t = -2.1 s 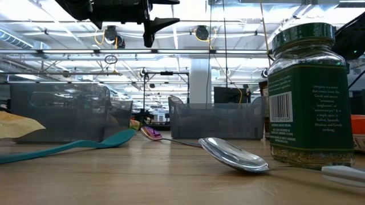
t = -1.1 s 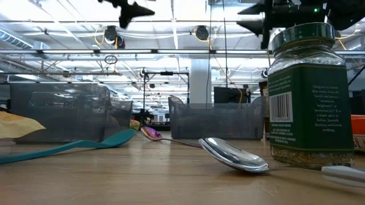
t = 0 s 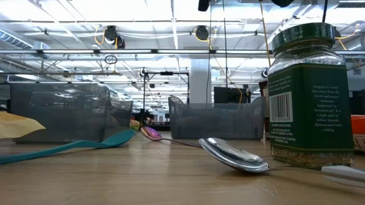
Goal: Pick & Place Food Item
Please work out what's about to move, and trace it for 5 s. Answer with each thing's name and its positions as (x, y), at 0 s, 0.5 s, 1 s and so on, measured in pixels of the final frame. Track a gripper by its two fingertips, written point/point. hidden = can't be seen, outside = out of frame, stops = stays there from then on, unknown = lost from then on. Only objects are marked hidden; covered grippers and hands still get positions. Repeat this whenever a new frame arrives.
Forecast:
orange ramen noodle packet: (358, 133) (358, 133) (358, 133) (358, 133) (358, 133) (358, 133) (358, 133) (358, 133) (358, 133) (358, 131) (357, 114)
robot's right gripper: outside outside outside outside (354, 78)/(360, 98) outside outside outside outside outside outside

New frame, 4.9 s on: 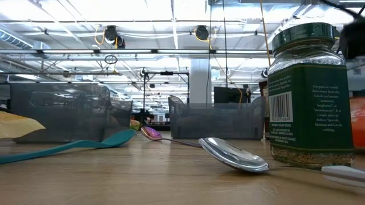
orange ramen noodle packet: (358, 122) (354, 79) (327, 24) (276, 2) hidden hidden hidden hidden hidden hidden hidden
robot's right gripper: outside (361, 22)/(361, 22) outside outside outside outside outside outside outside outside outside

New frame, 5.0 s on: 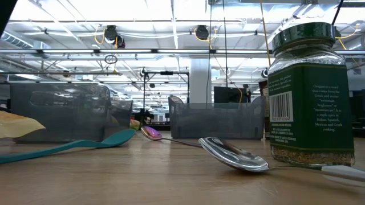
orange ramen noodle packet: hidden hidden hidden hidden (115, 53) (113, 62) (110, 77) (106, 92) (106, 101) (107, 106) (108, 107)
robot's left gripper: outside outside outside outside (113, 18)/(113, 18) (99, 39)/(99, 39) (94, 50)/(94, 50) (107, 66)/(107, 66) (110, 75)/(110, 75) (109, 85)/(109, 85) (112, 84)/(112, 84)
robot's right gripper: outside outside outside outside outside/(196, 16) (196, 10)/(197, 27) (197, 20)/(199, 35) (199, 30)/(202, 43) (201, 34)/(203, 47) stops

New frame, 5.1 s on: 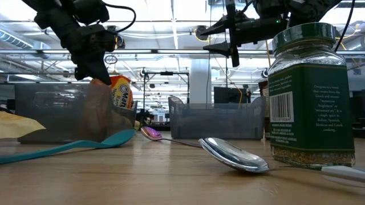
robot's left gripper: (112, 85)/(112, 84) (111, 85)/(112, 83) (111, 86)/(113, 79) (115, 60)/(117, 55) outside outside outside outside outside outside outside

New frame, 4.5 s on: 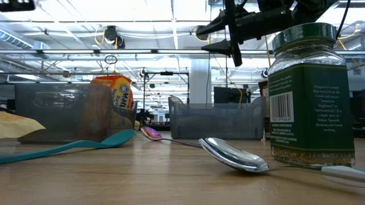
robot's right gripper: (198, 35)/(202, 48) (197, 32)/(201, 47) (200, 22)/(203, 41) (203, 13)/(205, 33) (203, 13)/(205, 33) (204, 14)/(205, 35) (204, 17)/(206, 37) (205, 19)/(207, 39) (206, 23)/(209, 42) stops

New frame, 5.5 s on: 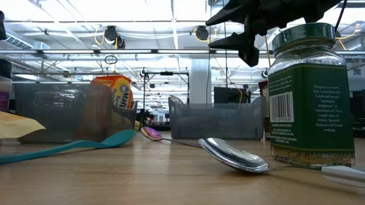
spice jar with purple label: (1, 101) (3, 100) hidden hidden hidden hidden hidden (196, 0) (196, 0) (194, 0) (192, 1)
robot's right gripper: (206, 24)/(209, 44) (206, 24)/(209, 44) (206, 23)/(209, 44) outside/(198, 5) outside outside outside outside outside outside outside

